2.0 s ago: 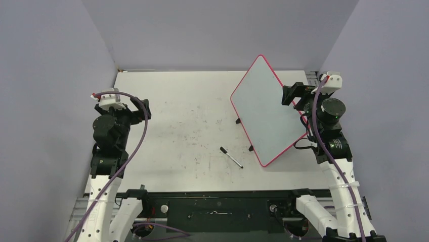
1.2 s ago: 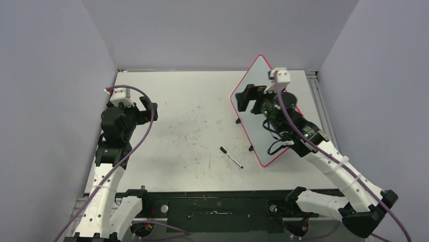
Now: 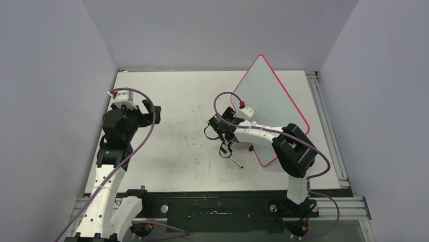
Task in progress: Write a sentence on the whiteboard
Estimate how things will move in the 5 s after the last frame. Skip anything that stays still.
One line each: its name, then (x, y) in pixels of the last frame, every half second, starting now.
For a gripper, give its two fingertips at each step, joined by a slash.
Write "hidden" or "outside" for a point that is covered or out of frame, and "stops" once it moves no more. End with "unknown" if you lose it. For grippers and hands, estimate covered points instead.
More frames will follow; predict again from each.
red-framed whiteboard: (267, 112) (267, 112) (267, 112) (268, 112) (270, 113) (271, 113) (269, 112) (261, 107) (246, 104) (232, 108) (223, 113)
robot's right gripper: (228, 120)/(241, 130) (233, 117)/(243, 129) (235, 118)/(244, 129) (236, 117)/(244, 127) (241, 119)/(245, 124) (241, 120)/(243, 122) (237, 121)/(240, 123) (229, 124)/(232, 125) (216, 130)/(220, 130) (209, 139)/(212, 138) (208, 150)/(211, 149)

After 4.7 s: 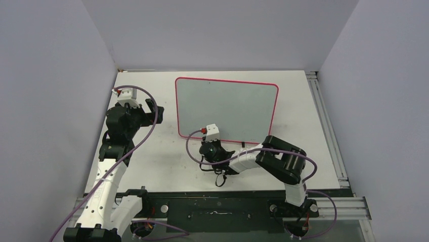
red-framed whiteboard: (226, 110) (220, 115) (217, 118) stops
white marker pen: hidden hidden hidden hidden (232, 158) (232, 158) (232, 158) (232, 158) (230, 158) (228, 161) (225, 173)
robot's left gripper: (143, 109)/(162, 107) (142, 109)/(162, 107) (137, 107)/(158, 106) (135, 108)/(157, 106) (136, 107)/(158, 107) (138, 108)/(160, 109) (139, 108)/(160, 109) (140, 108)/(161, 110) (158, 111)/(178, 121) (201, 141)/(210, 163) (210, 161)/(213, 179)
robot's right gripper: (207, 143)/(211, 142) (209, 153)/(212, 152) (206, 157)/(214, 152) (209, 155)/(223, 147) (231, 159)/(241, 154) (234, 164)/(240, 161) (232, 164)/(236, 162) (233, 164)/(235, 163) (238, 166)/(241, 165) (233, 166)/(235, 164) (229, 179)/(230, 177)

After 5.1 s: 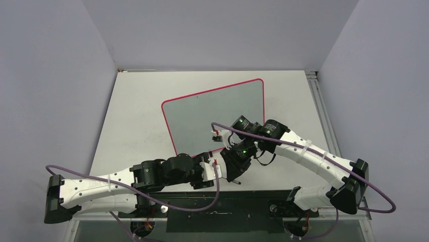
white marker pen: (225, 176) (223, 175) (224, 168) (225, 166) (225, 166) (225, 166) (225, 166) (225, 166) (225, 166) (226, 162) (230, 157)
robot's left gripper: (211, 163)/(213, 177) (211, 177)/(211, 179) (208, 169)/(208, 171) (209, 172)/(210, 174) (209, 172)/(210, 174) (210, 172)/(210, 175) (210, 173)/(210, 175) (210, 173)/(211, 176) (211, 173)/(211, 175) (217, 164)/(218, 167) (221, 157)/(221, 160)
robot's right gripper: (229, 180)/(230, 178) (229, 179)/(231, 176) (223, 176)/(233, 164) (218, 170)/(225, 165) (217, 172)/(221, 169) (217, 173)/(219, 170) (216, 172)/(219, 170) (217, 171)/(219, 169) (218, 170)/(220, 168) (225, 162)/(226, 160) (229, 156)/(230, 154)

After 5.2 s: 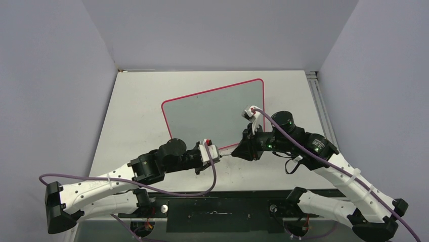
white marker pen: (232, 154) (245, 151) (260, 143) (262, 139) (264, 139) (266, 137) (270, 132) (261, 125) (231, 125) (203, 129) (192, 120)
robot's left gripper: (219, 156)/(220, 159) (207, 161)/(208, 163) (215, 167)/(217, 168) (219, 168)/(221, 169) (220, 169)/(223, 171) (215, 163)/(229, 173) (215, 137)/(233, 148) (178, 90)/(199, 96) (146, 109)/(162, 108) (157, 111)/(165, 113) (161, 109)/(166, 110)
robot's right gripper: (232, 153)/(234, 151) (243, 150)/(245, 147) (255, 140)/(258, 139) (259, 135)/(262, 134) (260, 136)/(263, 136) (262, 137)/(265, 137) (269, 127)/(272, 127) (262, 124)/(265, 123) (227, 123)/(229, 122) (200, 129)/(202, 127) (189, 121)/(191, 118)

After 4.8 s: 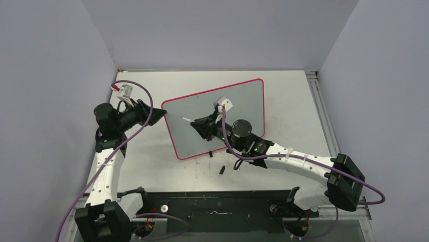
white marker pen: (193, 122) (188, 118) (185, 118) (182, 115) (182, 116) (182, 116) (183, 123) (186, 126) (185, 122) stops
robot's right gripper: (192, 122)/(194, 120) (186, 117)/(189, 115) (182, 117)/(185, 115) (180, 115)/(183, 113) (180, 115)/(182, 113) (180, 114)/(182, 113) (181, 121)/(184, 119) (183, 125)/(185, 123) (183, 122)/(185, 120) stops

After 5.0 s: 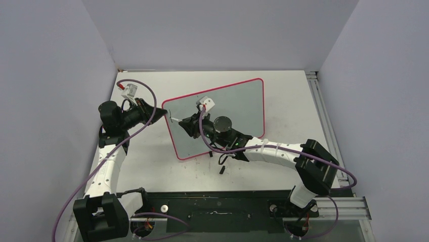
white marker pen: (182, 122) (186, 120) (188, 118) (187, 116) (186, 114) (187, 117) (189, 128) (192, 122) (193, 119) stops
robot's right gripper: (180, 121)/(183, 119) (183, 119)/(186, 117) (185, 117)/(188, 115) (185, 115)/(187, 113) (184, 114)/(187, 112) (185, 117)/(188, 115) (187, 128)/(189, 126) (188, 123)/(191, 121) (192, 118)/(195, 116) stops

